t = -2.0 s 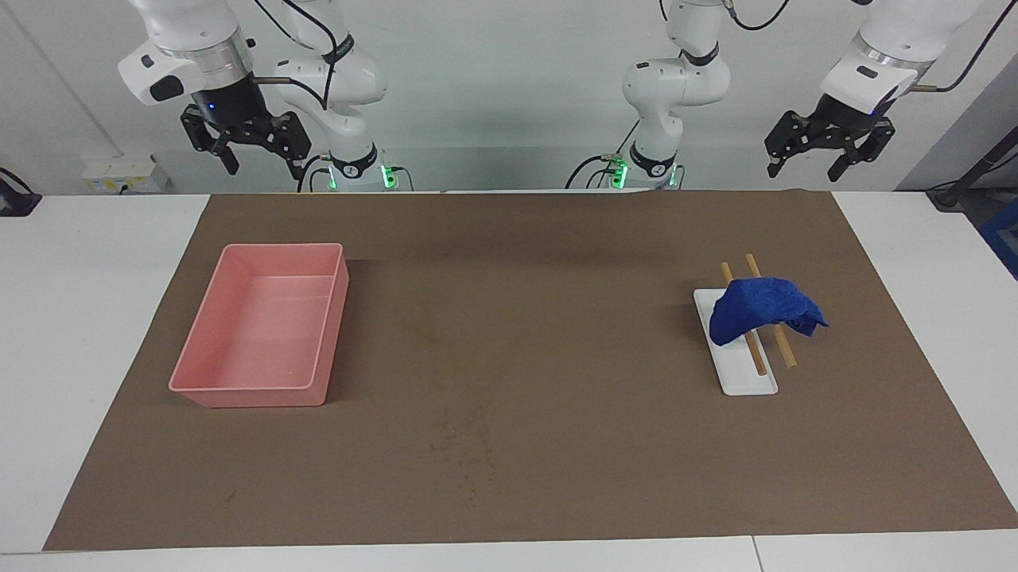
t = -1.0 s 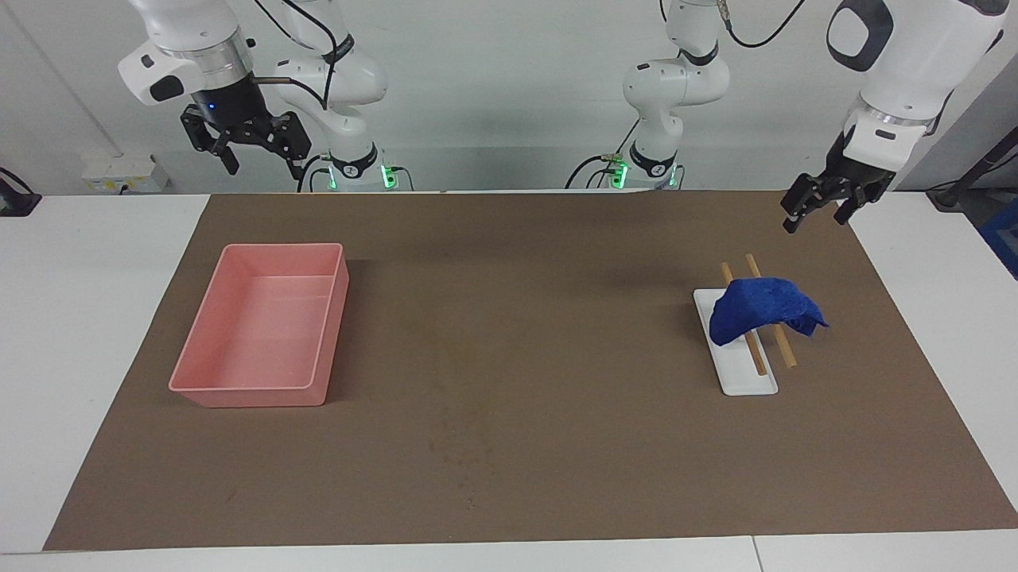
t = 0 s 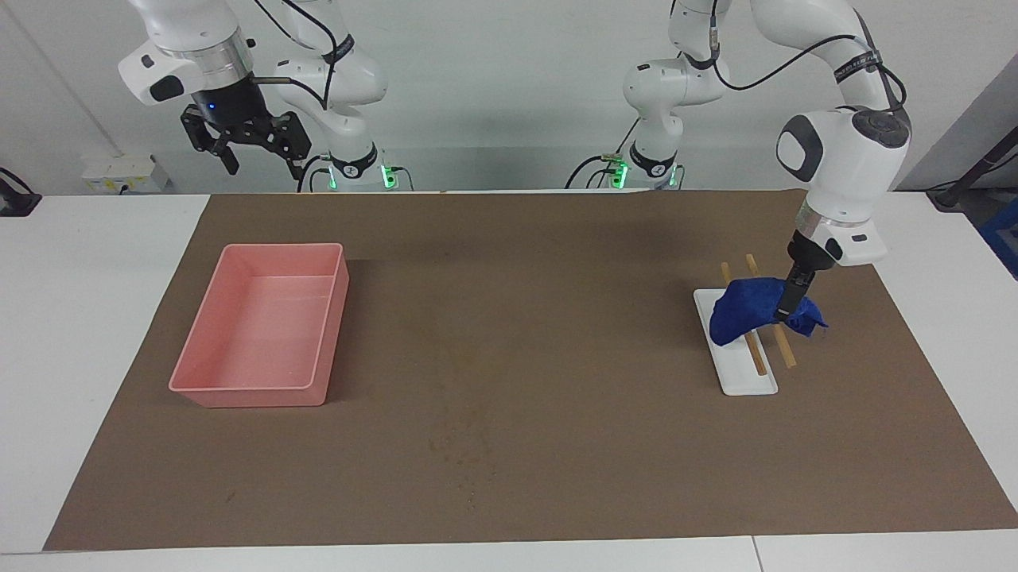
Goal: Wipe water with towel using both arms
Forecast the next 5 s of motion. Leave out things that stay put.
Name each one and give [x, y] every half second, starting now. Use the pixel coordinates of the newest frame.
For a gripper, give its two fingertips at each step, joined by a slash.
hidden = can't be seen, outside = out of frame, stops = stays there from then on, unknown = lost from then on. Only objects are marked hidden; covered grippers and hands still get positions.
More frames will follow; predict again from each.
blue towel: [763, 308] [760, 310] [757, 311] [758, 305] [738, 288] [685, 252] [629, 233] [587, 242] [562, 232] [549, 222] [544, 215]
robot's left gripper: [784, 319]/[795, 290] [782, 322]/[793, 297] [787, 316]/[790, 310] [795, 299]/[798, 293] [754, 301]/[758, 297] [699, 250]/[702, 246] [649, 242]/[651, 236] [611, 257]/[610, 250] [585, 233]/[584, 226] [568, 216]/[568, 209] [559, 213]/[560, 205]
robot's right gripper: [238, 169]/[297, 174] [238, 169]/[297, 174] [238, 169]/[297, 174] [238, 169]/[297, 174] [238, 169]/[297, 174] [243, 165]/[300, 170] [340, 160]/[379, 174] [476, 158]/[495, 186] [521, 179]/[522, 215] [545, 180]/[536, 216] [555, 189]/[550, 213]

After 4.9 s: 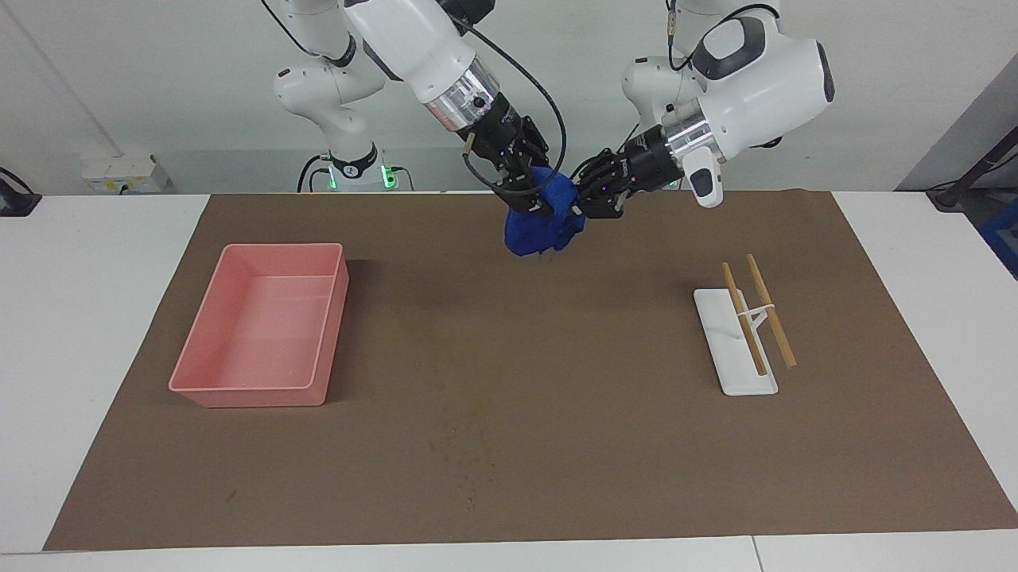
blue towel: [544, 216] [545, 212] [544, 214] [526, 231] [483, 258] [470, 335] [462, 366] [454, 358] [447, 353] [438, 351] [430, 351]
robot's left gripper: [559, 214]/[559, 207] [563, 210]/[563, 203] [569, 208]/[570, 195] [605, 221]/[611, 196] [710, 267]/[716, 249] [744, 265]/[770, 255] [738, 248]/[784, 246] [745, 228]/[798, 230] [740, 223]/[793, 225] [745, 208]/[800, 210] [750, 206]/[806, 208]
robot's right gripper: [556, 185]/[550, 214] [554, 192]/[552, 205] [552, 193]/[551, 202] [538, 213]/[540, 221] [487, 242]/[492, 247] [473, 318]/[481, 319] [463, 352]/[472, 351] [452, 340]/[461, 340] [442, 333]/[450, 334] [429, 333]/[437, 334] [421, 334]/[429, 335]

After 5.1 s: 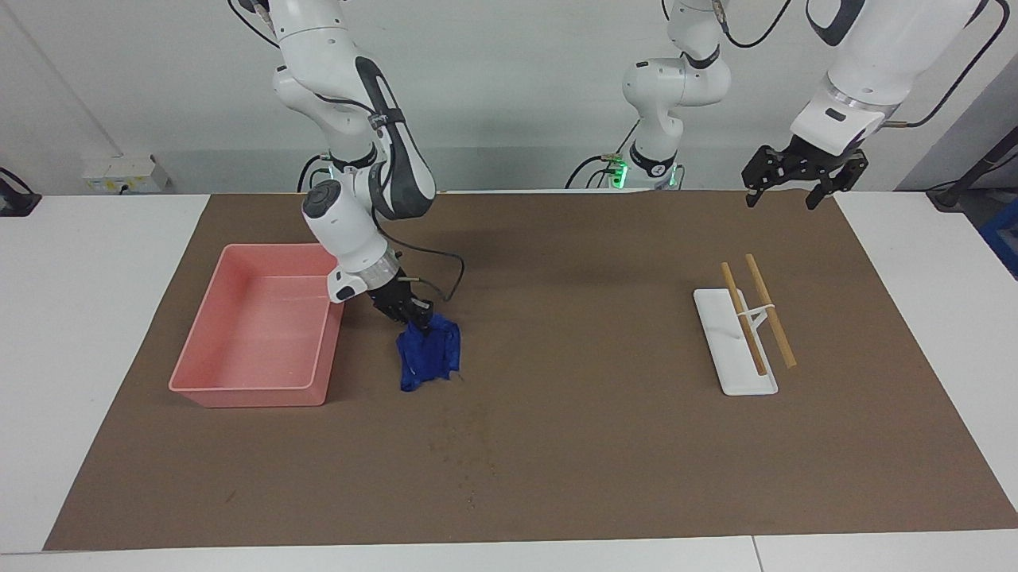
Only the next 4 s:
blue towel: [428, 351] [423, 345] [408, 307] [356, 277] [283, 297] [275, 322] [286, 332] stops
robot's right gripper: [420, 334]/[428, 335] [416, 332]/[424, 333] [414, 290]/[422, 290] [371, 252]/[381, 253] [262, 274]/[273, 275] [271, 311]/[287, 313] [243, 280]/[290, 283] [231, 216]/[289, 221] [231, 186]/[290, 193]

